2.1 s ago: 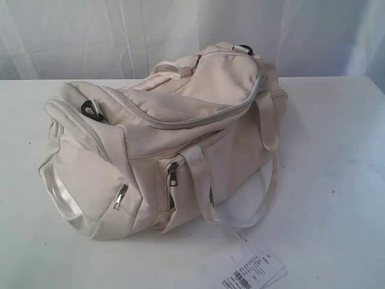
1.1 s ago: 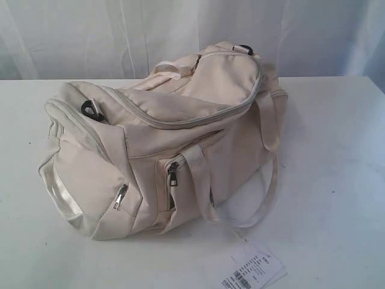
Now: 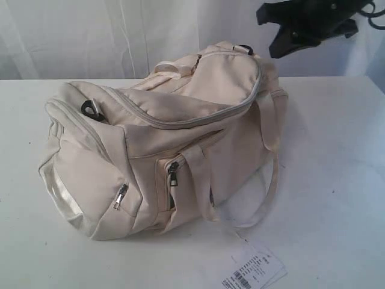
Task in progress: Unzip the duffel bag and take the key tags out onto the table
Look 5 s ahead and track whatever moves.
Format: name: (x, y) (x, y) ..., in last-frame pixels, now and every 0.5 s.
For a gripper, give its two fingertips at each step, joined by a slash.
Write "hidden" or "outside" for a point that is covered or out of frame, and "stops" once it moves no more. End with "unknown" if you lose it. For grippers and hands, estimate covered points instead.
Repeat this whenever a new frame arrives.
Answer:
beige duffel bag: (164, 143) (164, 144) (169, 146) (185, 154) (205, 166) (210, 170) (211, 170) (211, 170) (211, 170) (212, 169) (219, 171)
robot's left gripper: outside outside outside outside outside (90, 130)/(92, 130) (235, 84)/(236, 84) (244, 94)/(272, 88) (242, 100)/(264, 96) (262, 69)/(264, 69) (261, 52)/(263, 53)
robot's right gripper: (269, 55)/(269, 55) (233, 82)/(262, 85) (253, 100)/(255, 100) (280, 133)/(282, 133) (299, 169)/(306, 170) (346, 98)/outside outside (384, 149)/outside (378, 152)/outside (383, 150)/outside (381, 124)/outside

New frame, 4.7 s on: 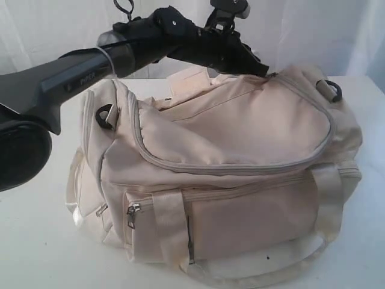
beige duffel bag: (213, 168) (224, 173) (224, 175) (225, 176) stops
robot's left gripper: (261, 61)/(262, 62) (263, 48)/(264, 49) (264, 53)/(266, 53) (264, 53)/(266, 53) (264, 53)/(266, 54) (264, 53)/(266, 53) (262, 53)/(264, 54) (259, 59)/(261, 59) (253, 59)/(255, 59) (248, 60)/(250, 60) (248, 60)/(250, 60)
robot's right gripper: outside (368, 68)/(369, 68) (326, 11)/(326, 11) (292, 40)/(309, 62) (268, 55)/(280, 75) (273, 66)/(273, 67) (283, 57)/(283, 57) (318, 76)/(318, 76) (349, 101)/(349, 101) (364, 147)/(365, 147) (371, 190)/(372, 190)

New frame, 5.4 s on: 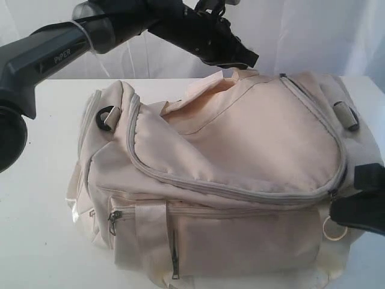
beige duffel bag: (224, 178) (223, 179) (222, 180) (221, 181) (218, 182) (215, 182) (217, 183) stops
robot's left gripper: (247, 61)/(249, 61) (247, 62)/(249, 62) (247, 64)/(249, 64) (247, 65)/(249, 66) (247, 66)/(249, 66) (246, 66)/(248, 67) (227, 65)/(251, 72) (225, 53)/(242, 58) (252, 180)/(253, 182) (279, 233)/(284, 240) (262, 226)/(289, 259)
robot's right gripper: (333, 216)/(334, 216) (304, 225)/(304, 226) (312, 244)/(312, 245) (309, 248)/(309, 248) (298, 239)/(298, 239) (252, 232)/(252, 232) (249, 232)/(277, 231) (340, 140)/(384, 137) (344, 117)/outside (317, 150)/(359, 153) (295, 166)/(333, 172)

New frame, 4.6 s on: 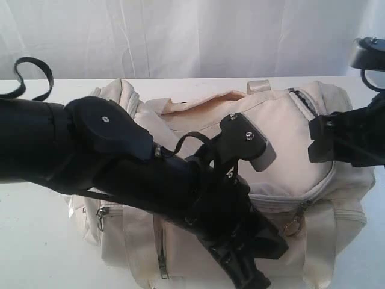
robot's left gripper: (275, 233)/(288, 248) (263, 224)/(288, 259) (274, 220)/(297, 257) (268, 215)/(295, 245) (277, 216)/(294, 229) (292, 222)/(296, 225) (266, 213)/(269, 216) (236, 208)/(239, 211) (206, 216)/(210, 219) (173, 208)/(176, 212) (122, 170)/(126, 173)
robot's right gripper: (310, 155)/(350, 160) (293, 170)/(330, 175) (300, 176)/(304, 177) (301, 171)/(303, 172) (299, 171)/(302, 171) (300, 171)/(302, 172) (301, 171)/(303, 171) stops

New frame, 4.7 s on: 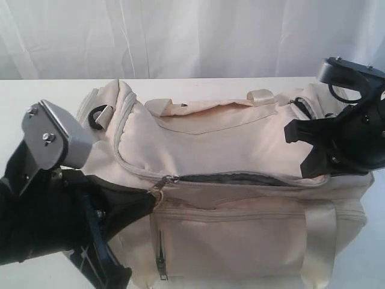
robot's left gripper: (148, 194)/(152, 197) (107, 156)/(111, 159) (76, 152)/(80, 154) (89, 156)/(93, 159) (122, 160)/(126, 162) (136, 174)/(139, 175) (95, 200)/(98, 202) (95, 170)/(98, 172) (94, 150)/(97, 152) (118, 116)/(121, 117) (132, 78)/(135, 79)
robot's right gripper: (303, 173)/(305, 173) (303, 172)/(305, 173) (303, 170)/(305, 171) (302, 166)/(304, 166) (292, 153)/(325, 151) (310, 118)/(323, 116) (190, 153)/(209, 123) (141, 197)/(155, 150) (151, 188)/(151, 183) (154, 197)/(154, 193) (154, 199)/(155, 195)

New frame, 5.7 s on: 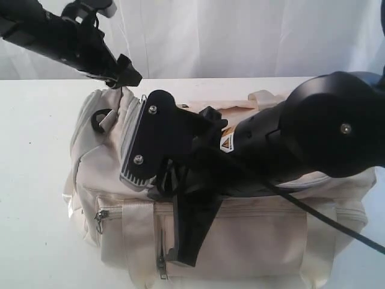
beige duffel bag: (218, 184) (218, 184) (218, 184) (218, 184) (218, 184) (220, 163) (219, 164) (219, 165) (219, 166) (219, 169) (219, 172)
robot's left gripper: (111, 65)/(143, 79) (82, 83)/(83, 84) (6, 194)/(8, 196) outside outside outside stops
robot's right gripper: (153, 197)/(154, 193) (150, 195)/(163, 153) (211, 195)/(223, 153) (226, 194)/(237, 159) (223, 123)/(224, 121) outside outside outside outside (252, 29)/(253, 29) outside/(282, 2)

